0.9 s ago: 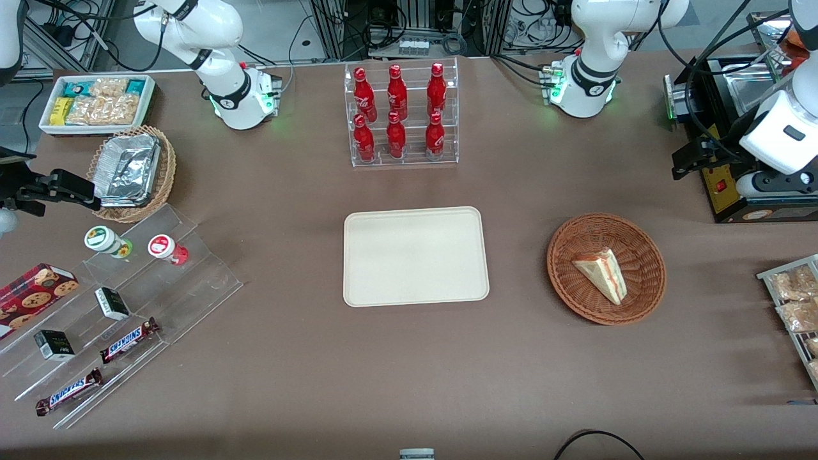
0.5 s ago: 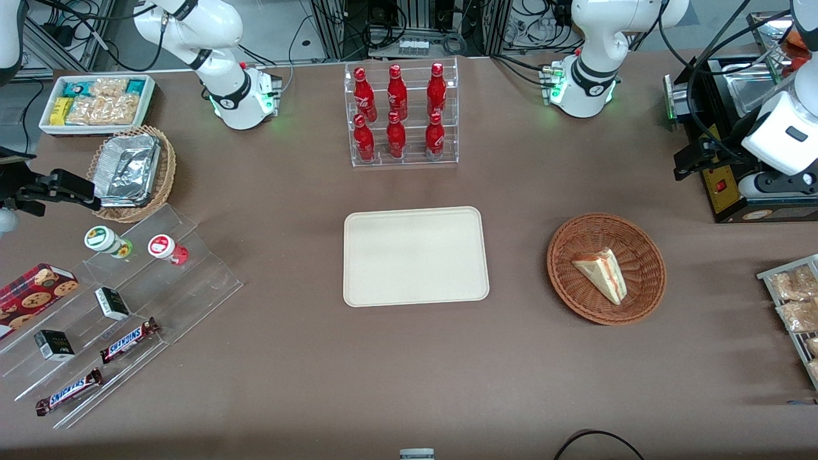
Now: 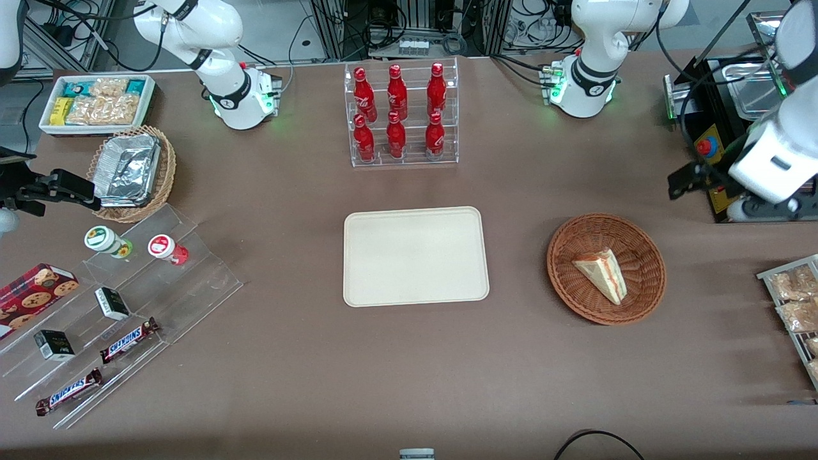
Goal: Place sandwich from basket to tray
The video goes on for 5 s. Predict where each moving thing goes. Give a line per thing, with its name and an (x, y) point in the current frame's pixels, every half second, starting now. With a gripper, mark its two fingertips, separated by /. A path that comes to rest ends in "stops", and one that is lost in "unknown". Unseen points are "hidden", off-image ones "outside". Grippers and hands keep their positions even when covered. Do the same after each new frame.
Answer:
triangular sandwich: (603, 275) (603, 275) (603, 275) (603, 275) (603, 275) (604, 275) (601, 273) (549, 271) (451, 270) (411, 259) (409, 256)
gripper: (672, 197)/(724, 194) (645, 248)/(686, 234) (624, 270)/(652, 248) (601, 274)/(627, 253) (595, 274)/(620, 253) (599, 267)/(609, 259) (613, 261)/(619, 257) (544, 250)/(549, 248) (446, 248)/(452, 247) (410, 241)/(415, 241) (403, 240)/(412, 240)

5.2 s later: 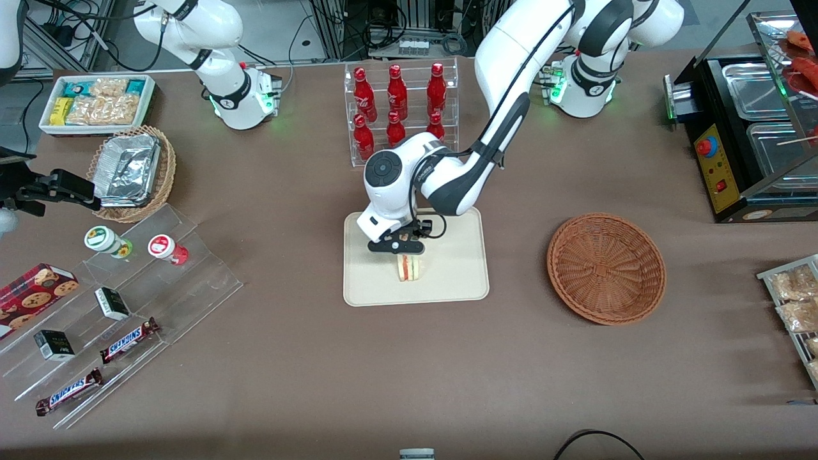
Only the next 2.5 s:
gripper: (399, 240)/(416, 240) (401, 249)/(438, 243) (498, 262)/(539, 243) (577, 242)/(621, 224) (624, 223)/(671, 213) (658, 196)/(708, 196)

